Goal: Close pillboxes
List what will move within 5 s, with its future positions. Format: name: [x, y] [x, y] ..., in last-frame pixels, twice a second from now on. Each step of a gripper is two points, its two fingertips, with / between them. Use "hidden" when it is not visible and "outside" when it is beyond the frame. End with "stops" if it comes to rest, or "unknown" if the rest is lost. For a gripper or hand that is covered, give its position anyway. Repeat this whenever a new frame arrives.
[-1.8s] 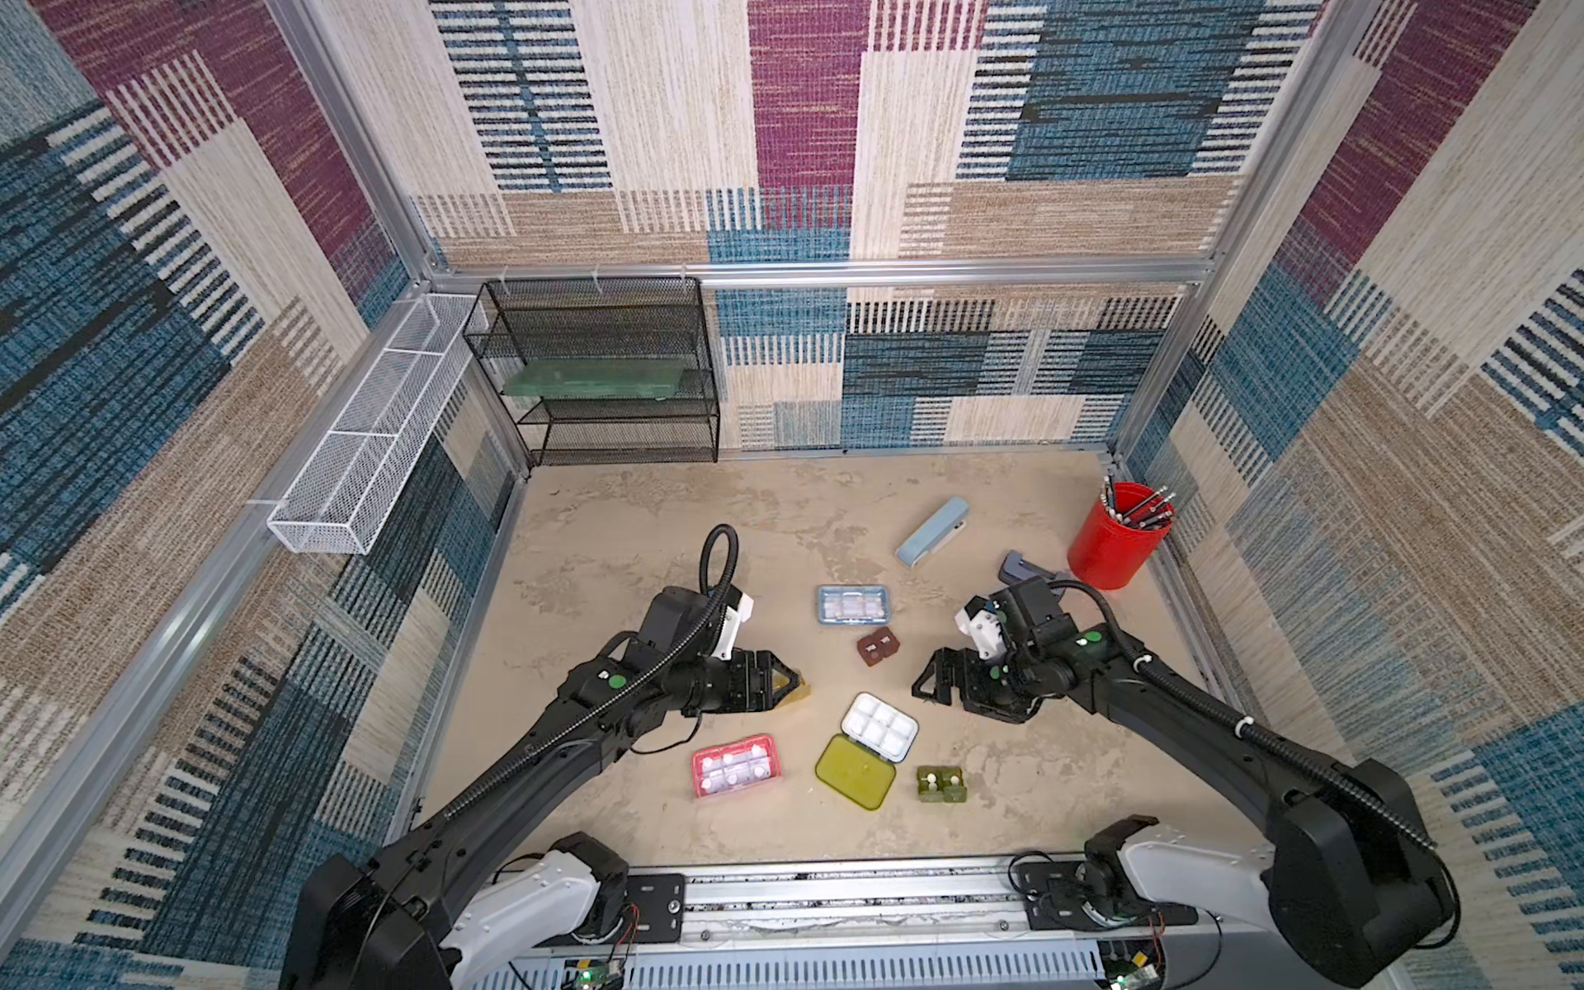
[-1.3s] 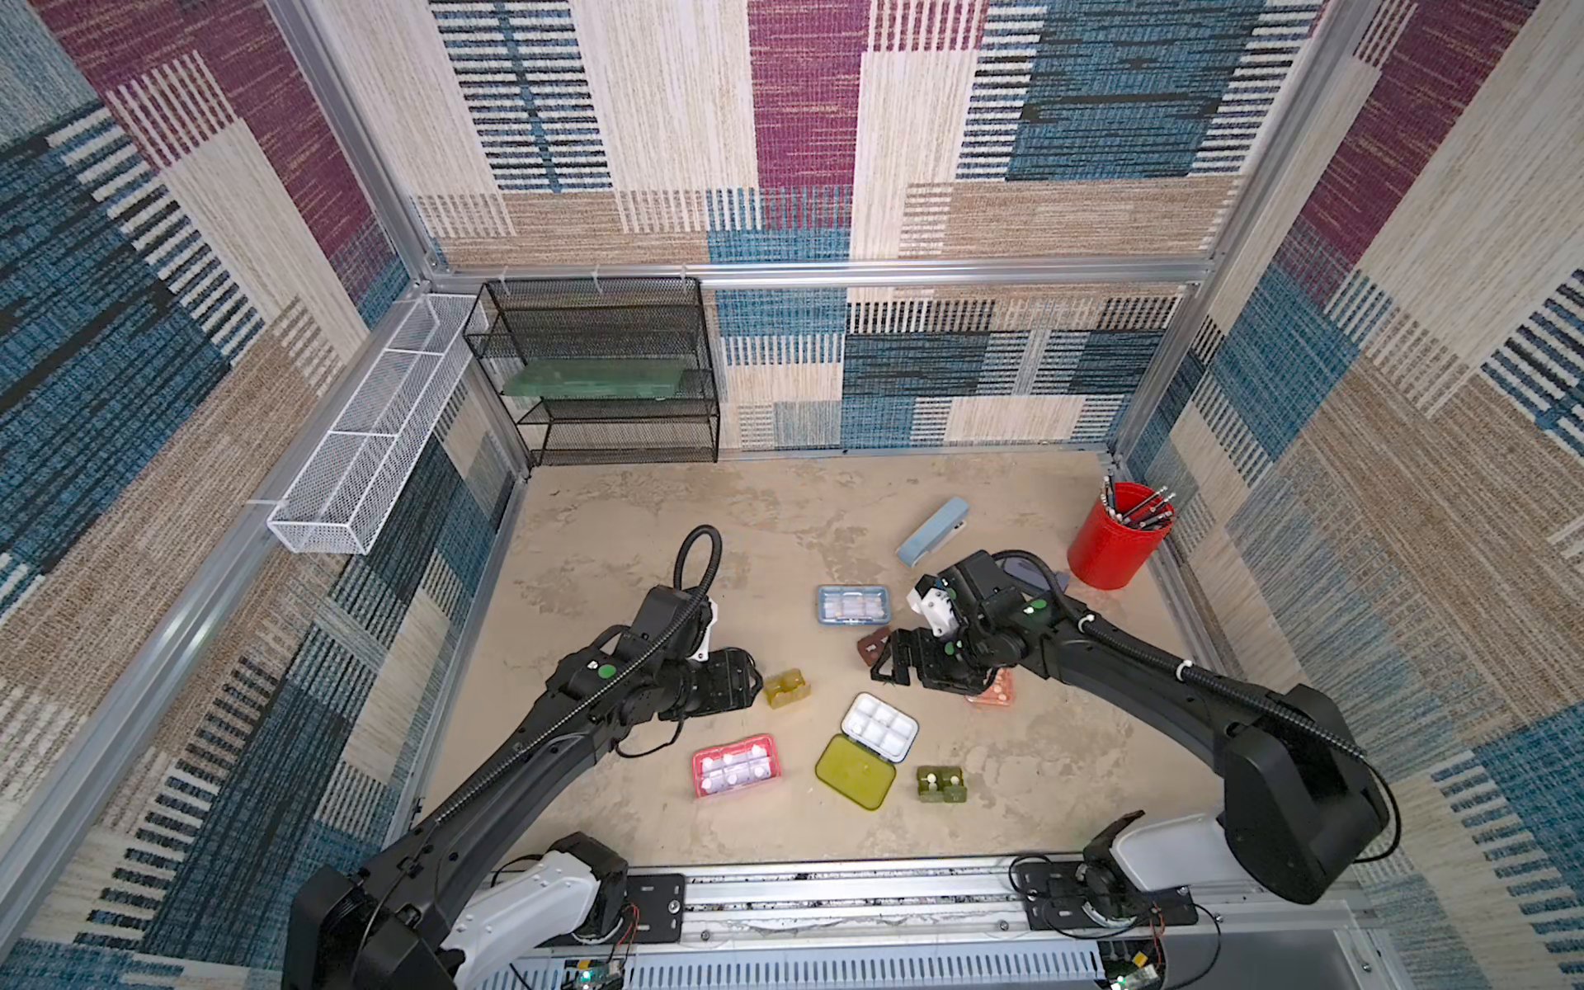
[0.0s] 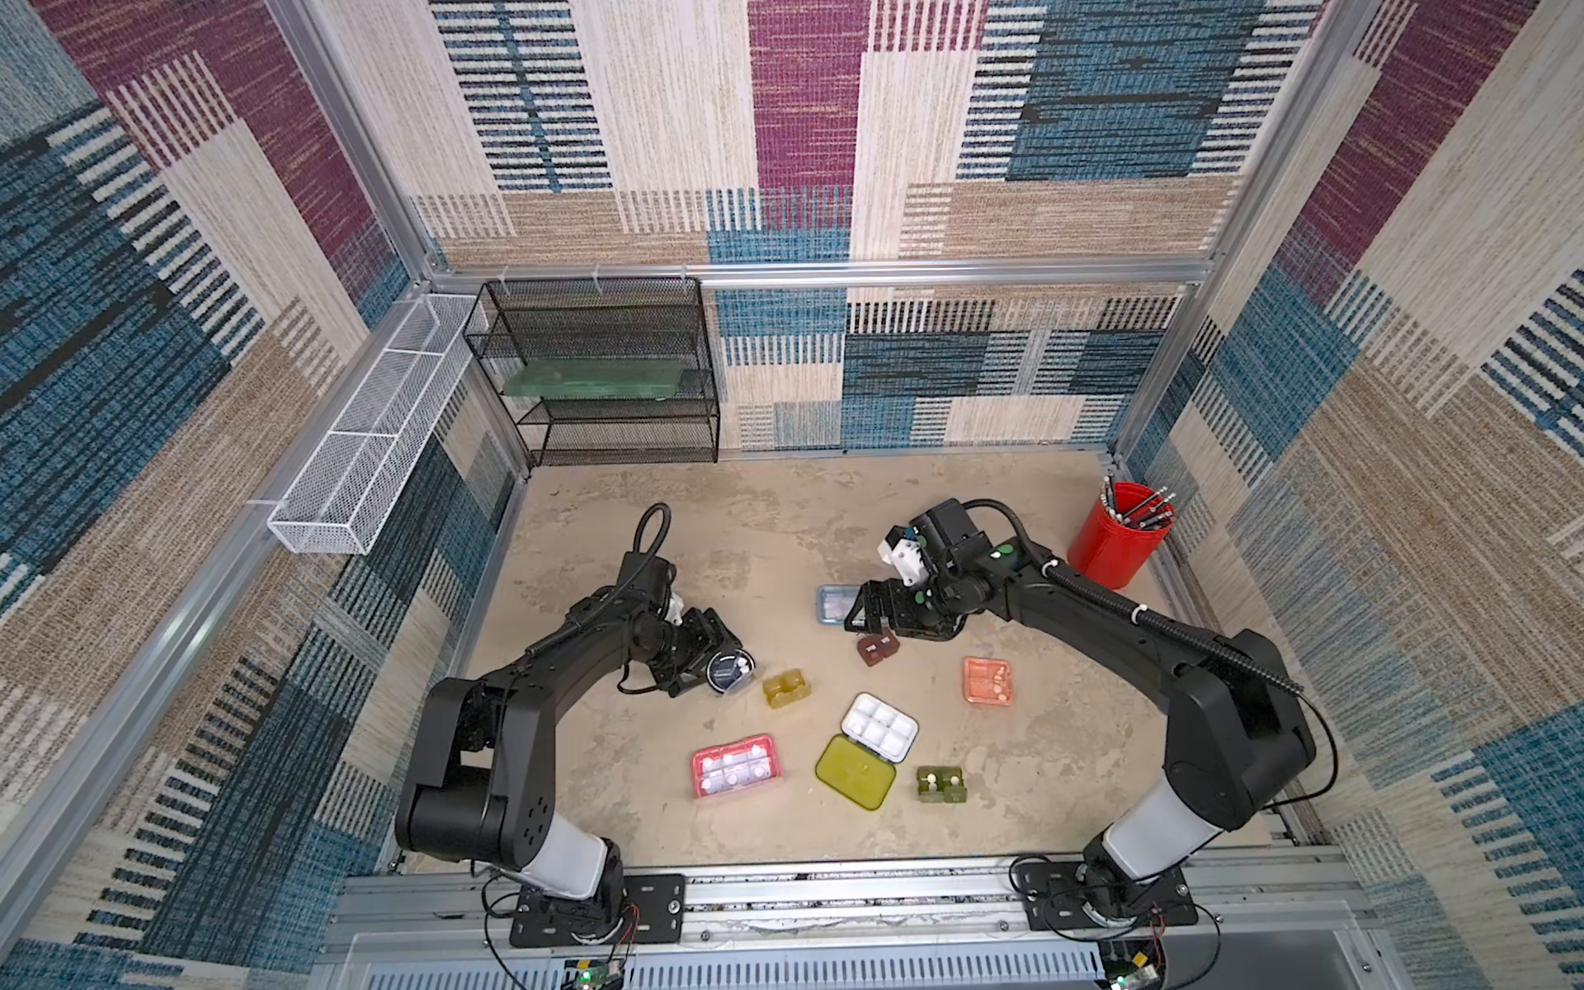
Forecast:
robot's left gripper: [707, 676]/[739, 645] [707, 686]/[739, 654] [716, 679]/[744, 649] [732, 675]/[759, 646] [732, 671]/[760, 642] [731, 667]/[756, 642] [733, 647]/[752, 629] stops
robot's right gripper: [847, 625]/[895, 630] [848, 625]/[896, 631] [853, 629]/[902, 634] [850, 630]/[899, 636] [837, 631]/[887, 635] [811, 632]/[861, 633] [778, 664]/[819, 658] [755, 679]/[775, 674] [752, 681]/[766, 678] [750, 668]/[763, 666] [751, 668]/[770, 666]

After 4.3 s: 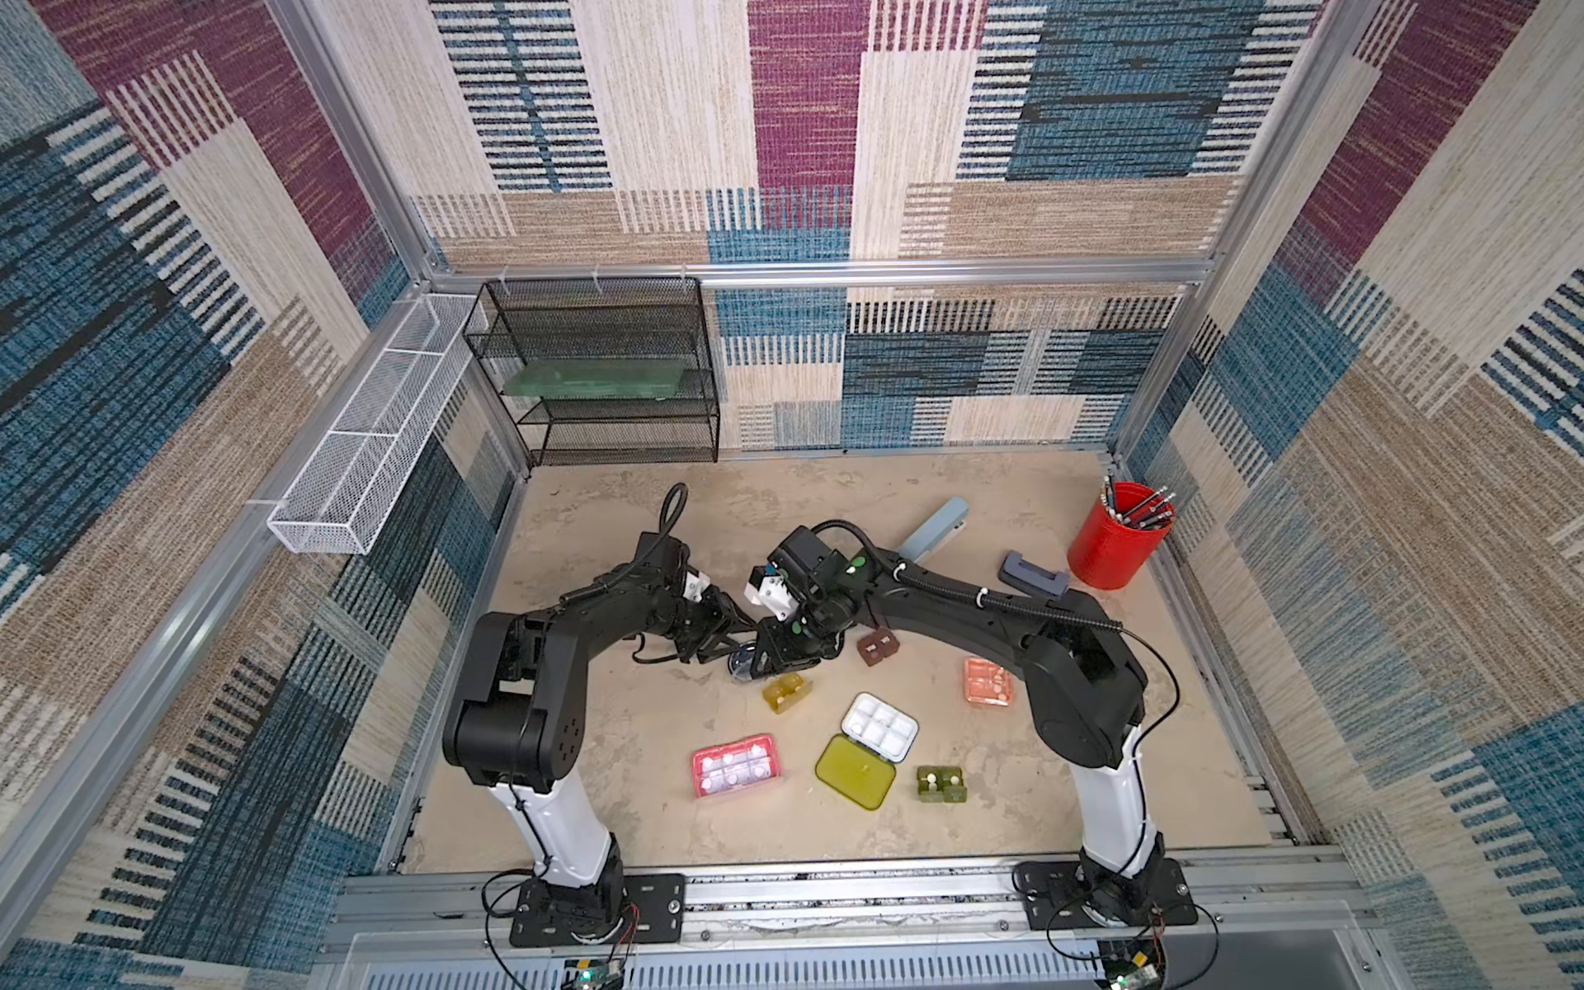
robot's right gripper: [752, 674]/[765, 671] [751, 667]/[765, 665] [760, 673]/[787, 671] [757, 667]/[785, 665] [752, 649]/[780, 648] [757, 645]/[780, 644] [756, 647]/[777, 645] [758, 652]/[786, 648] [774, 616]/[808, 614] [777, 612]/[801, 612] [769, 621]/[784, 622]

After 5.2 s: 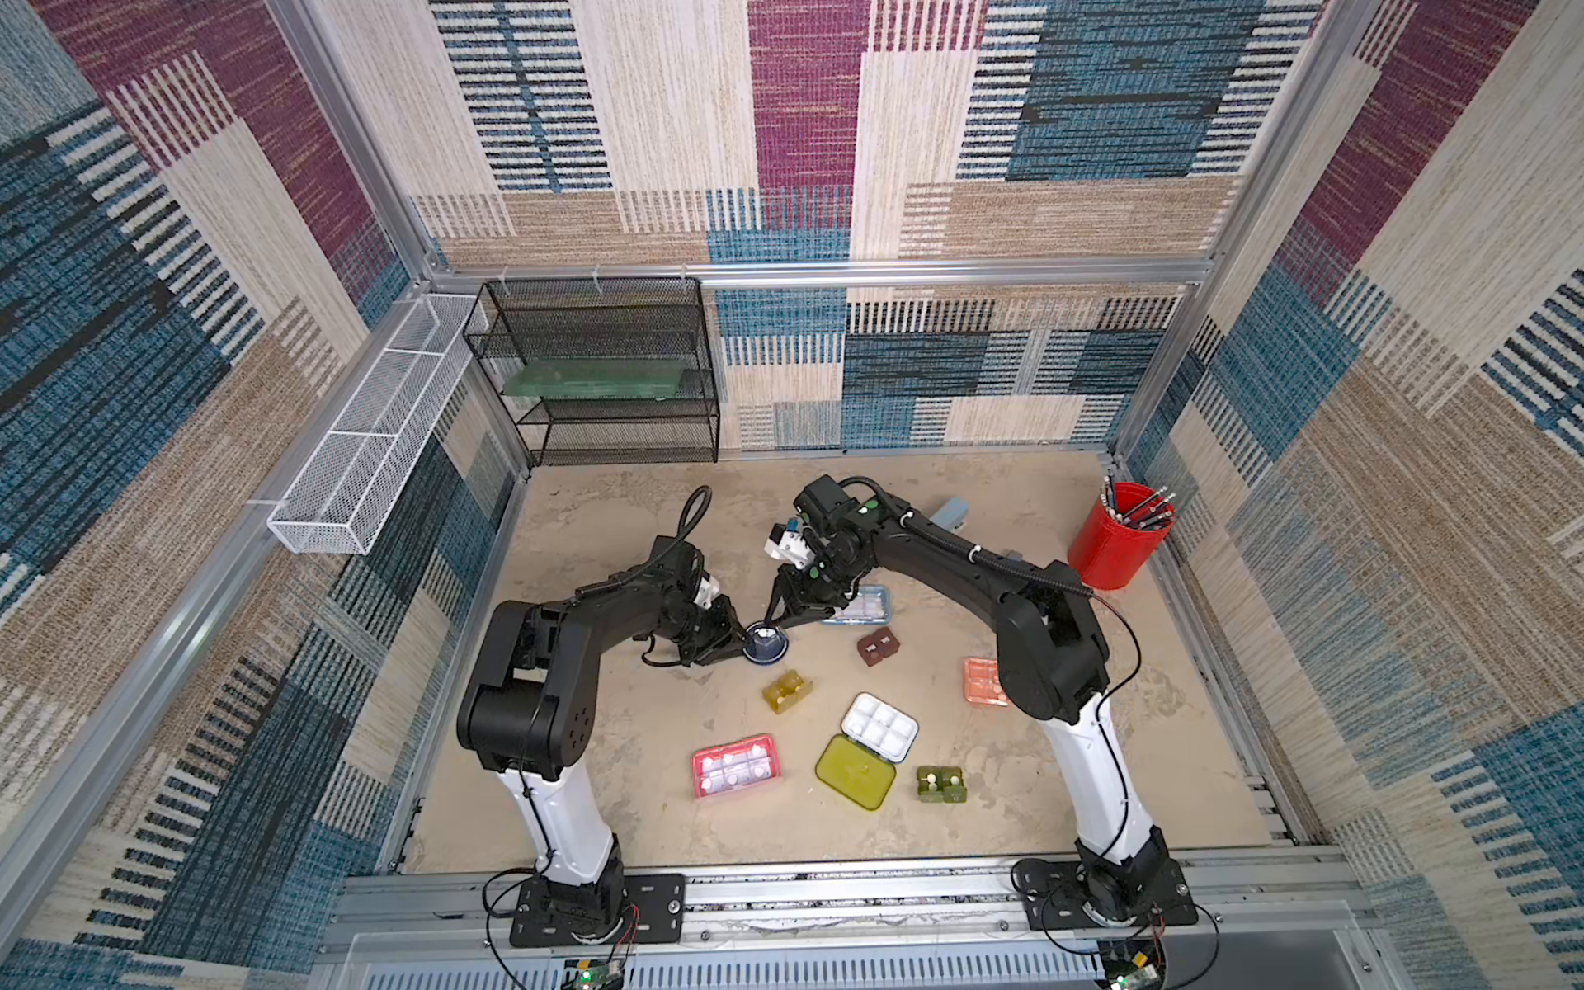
robot's left gripper: [744, 651]/[754, 644] [748, 651]/[757, 644] [747, 651]/[757, 644] [743, 650]/[757, 641] [728, 648]/[745, 637] [711, 650]/[750, 624] [727, 644]/[764, 612] [742, 645]/[777, 613] [741, 666]/[775, 636] [737, 677]/[767, 649] [738, 675]/[762, 651]
robot's right gripper: [766, 624]/[781, 624] [762, 631]/[777, 631] [765, 645]/[781, 645] [762, 644]/[781, 644] [765, 641]/[787, 642] [778, 631]/[817, 633] [803, 621]/[849, 624] [797, 618]/[839, 621] [784, 613]/[827, 619] [771, 621]/[816, 628] [773, 628]/[813, 635]

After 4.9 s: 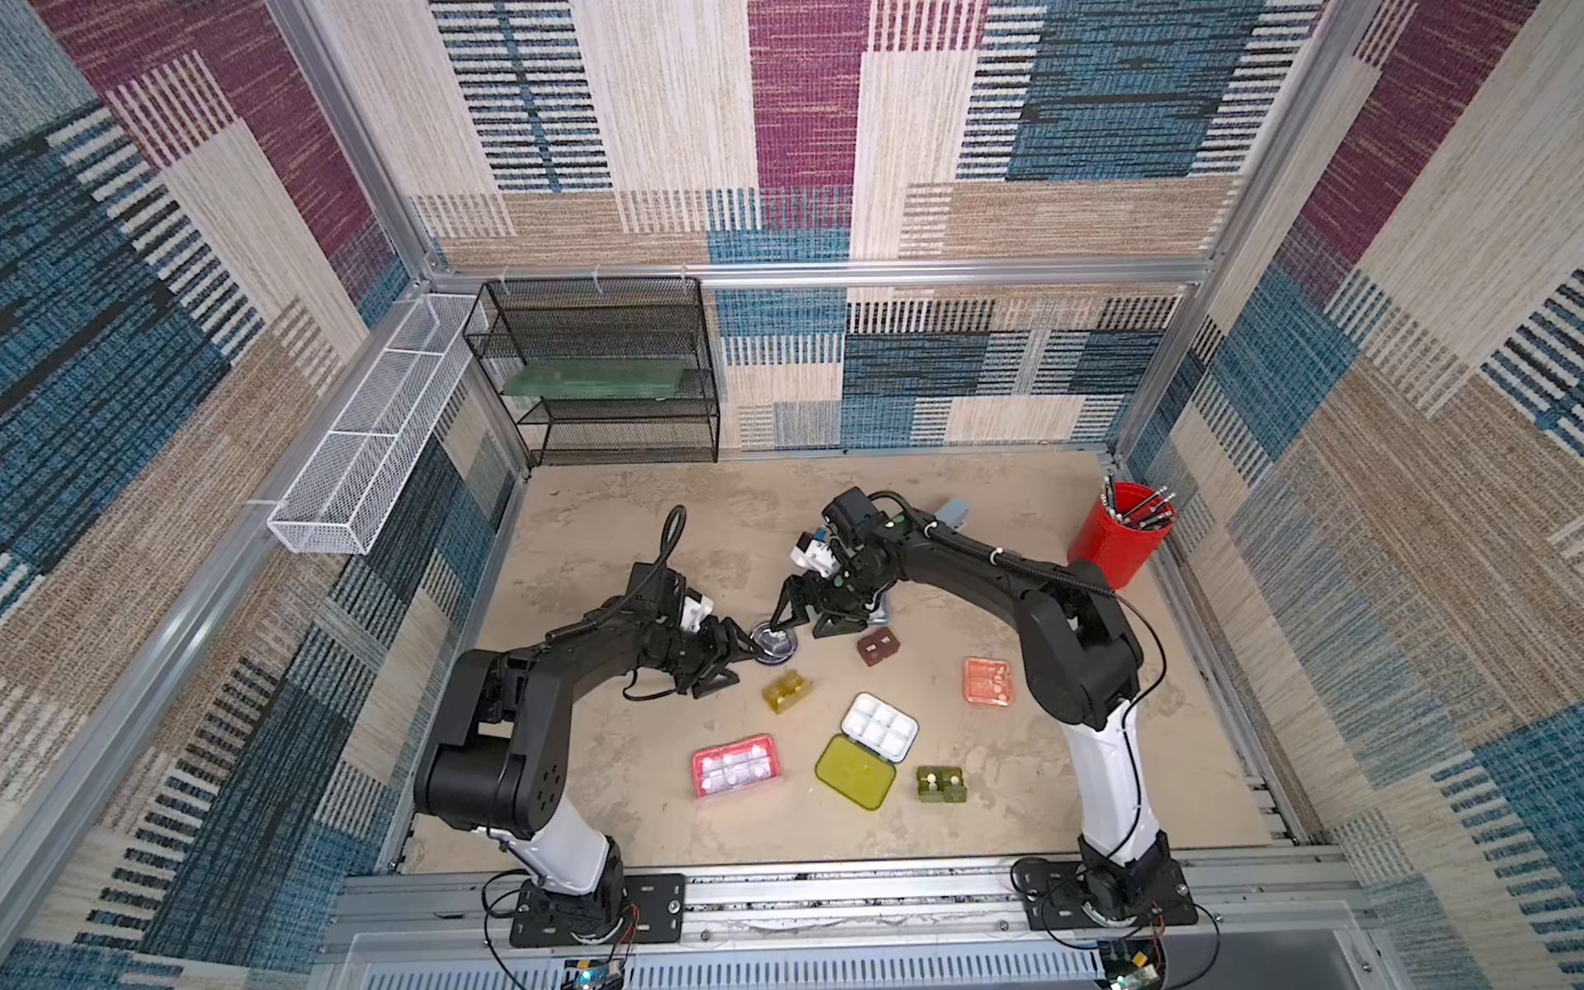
robot's left gripper: [738, 677]/[762, 653] [743, 665]/[761, 645] [747, 655]/[760, 640] [748, 657]/[759, 643] [748, 655]/[758, 643] [741, 651]/[756, 636] [728, 674]/[750, 652] [745, 669]/[768, 645] [762, 631]/[784, 609] [745, 662]/[770, 640] [740, 698]/[763, 677]
robot's right gripper: [773, 627]/[813, 634] [775, 631]/[814, 637] [776, 626]/[810, 633] [772, 628]/[804, 634] [764, 634]/[794, 639] [760, 652]/[792, 655] [775, 655]/[807, 657] [824, 639]/[862, 642] [849, 642]/[891, 646] [831, 641]/[874, 639] [826, 669]/[872, 662]

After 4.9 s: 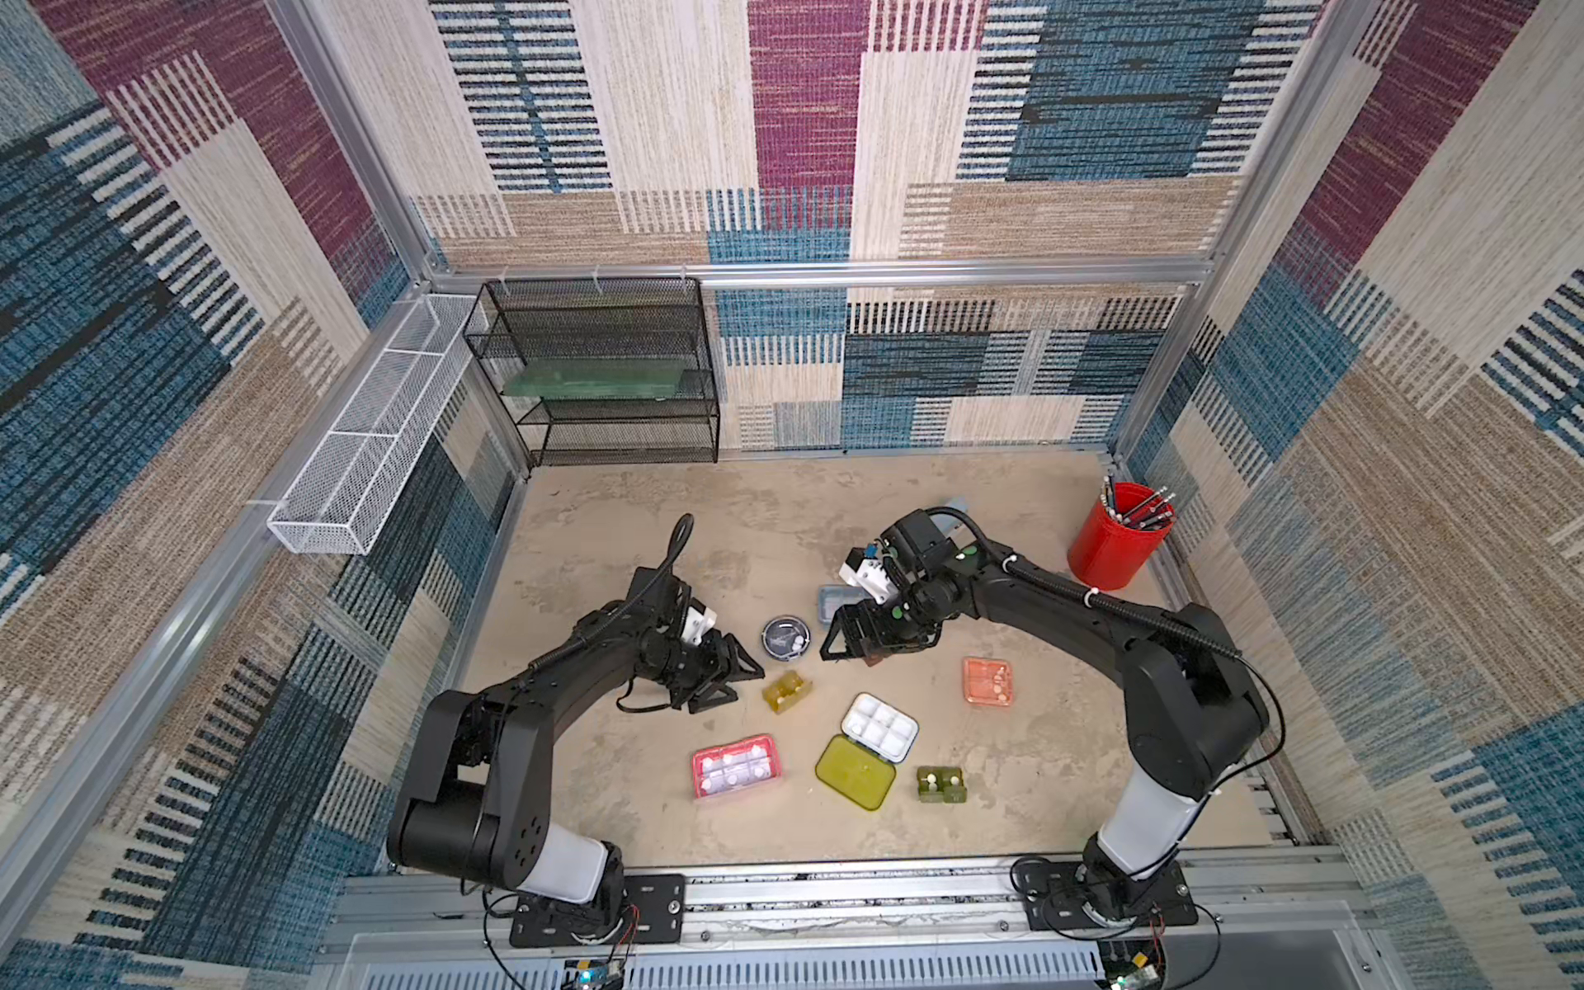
robot's right gripper: [823, 655]/[868, 651] [824, 693]/[870, 679] [815, 699]/[861, 682] [811, 690]/[858, 674] [807, 688]/[855, 672] [804, 682]/[852, 668] [793, 674]/[841, 662] [792, 673]/[838, 663] [796, 676]/[839, 667] [789, 678]/[826, 669] [791, 676]/[818, 669]

